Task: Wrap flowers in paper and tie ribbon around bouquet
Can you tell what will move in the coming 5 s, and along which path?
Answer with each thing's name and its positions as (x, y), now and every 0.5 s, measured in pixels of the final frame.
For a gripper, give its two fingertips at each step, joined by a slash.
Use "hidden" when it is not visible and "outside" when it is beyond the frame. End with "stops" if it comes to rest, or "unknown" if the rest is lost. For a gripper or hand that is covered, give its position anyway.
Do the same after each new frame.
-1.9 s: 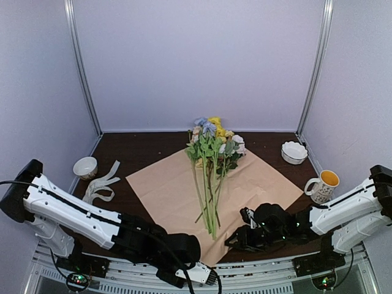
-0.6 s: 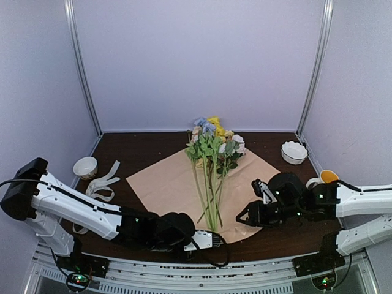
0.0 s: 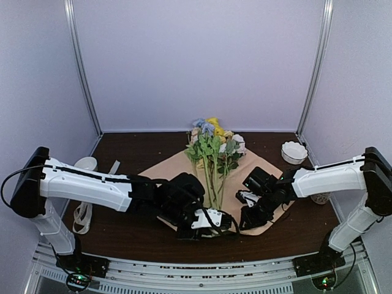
robot's left gripper: (210, 233)/(210, 233) (206, 240)/(206, 240) (205, 233)/(205, 233) (204, 232)/(204, 232) (204, 221)/(202, 232) (197, 224)/(197, 235) (192, 232)/(193, 239) (192, 230)/(193, 237) (191, 233)/(191, 233) (190, 235)/(190, 235) (189, 236)/(189, 236)
robot's right gripper: (240, 229)/(245, 228) (247, 235)/(252, 233) (232, 228)/(236, 220) (229, 233)/(232, 225) (230, 227)/(230, 227) (238, 224)/(238, 224) (239, 224)/(239, 224) (239, 225)/(240, 225) (238, 225)/(238, 225) (238, 222)/(238, 222) (238, 225)/(243, 224)

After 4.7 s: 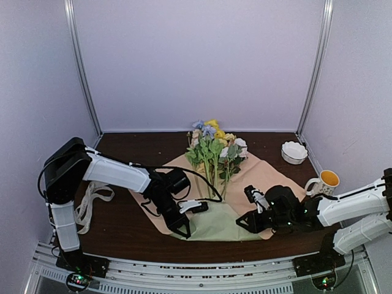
robot's right gripper: (237, 222)/(241, 221) (240, 229)/(245, 228) (246, 234)/(246, 234) (248, 234)/(248, 234) (249, 214)/(253, 213) (208, 232)/(210, 232) (220, 240)/(222, 240) (238, 237)/(239, 237) (255, 235)/(257, 235) (267, 233)/(269, 233) (241, 233)/(243, 233)

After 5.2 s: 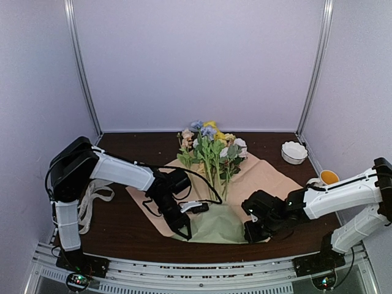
robot's left gripper: (188, 238)/(189, 239) (182, 239)/(183, 239) (178, 239)/(179, 239) (178, 239)/(178, 239) (178, 240)/(178, 240) (172, 240)/(173, 241) stops
robot's right gripper: (246, 237)/(246, 237) (246, 238)/(246, 237) (245, 238)/(246, 238) (205, 228)/(206, 227) (200, 242)/(201, 242) (202, 242)/(202, 242) (201, 242)/(202, 242) (182, 236)/(182, 235) (188, 237)/(188, 236) (224, 241)/(225, 240) (249, 241)/(249, 240)

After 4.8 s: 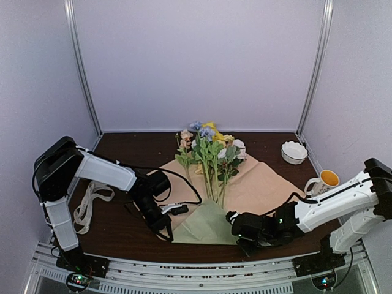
robot's left gripper: (170, 241)/(170, 241) (170, 241)/(170, 241) (170, 241)/(170, 241) (170, 241)/(171, 241) (167, 230)/(171, 234) (131, 185)/(144, 186) (123, 185)/(137, 184) (137, 186)/(145, 184) (121, 184)/(135, 183) (131, 185)/(141, 184) (129, 189)/(142, 188)
robot's right gripper: (242, 241)/(242, 240) (260, 243)/(260, 243) (202, 213)/(202, 213) (192, 232)/(192, 232) (197, 234)/(197, 234) stops

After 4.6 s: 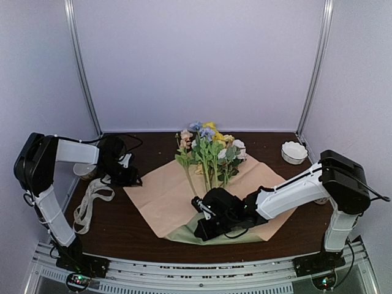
peach and green wrapping paper: (213, 197) (213, 197) (213, 197) (214, 197) (220, 196) (228, 195) (234, 195) stops
robot's left gripper: (132, 185)/(142, 184) (126, 189)/(140, 189) (125, 188)/(137, 189) (137, 190)/(141, 190) (146, 179)/(146, 179) (175, 153)/(175, 153) (204, 152)/(204, 152) (212, 159)/(212, 159) (215, 163)/(215, 163) stops
robot's right gripper: (196, 235)/(196, 235) (196, 235)/(196, 235) (196, 235)/(196, 235) (195, 235)/(195, 235) (194, 234)/(194, 234) (194, 234)/(194, 234) (194, 236)/(194, 236) (206, 237)/(207, 237) (216, 213)/(222, 212) (211, 206)/(221, 205) (211, 208)/(220, 207)

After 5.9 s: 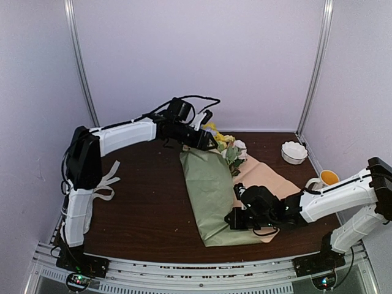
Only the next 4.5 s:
robot's left gripper: (208, 144)/(217, 147) (205, 174)/(209, 181) (214, 221)/(214, 227) (212, 233)/(212, 238) (214, 234)/(214, 240) (213, 235)/(212, 243) (222, 227)/(222, 233) stops
robot's right gripper: (226, 218)/(226, 218) (226, 219)/(226, 219) (227, 219)/(227, 219) (232, 221)/(232, 222) (233, 223)/(233, 223) (233, 223)/(233, 223) (232, 221)/(234, 222) (255, 192)/(267, 196) (276, 183)/(292, 193) (249, 228)/(269, 236)

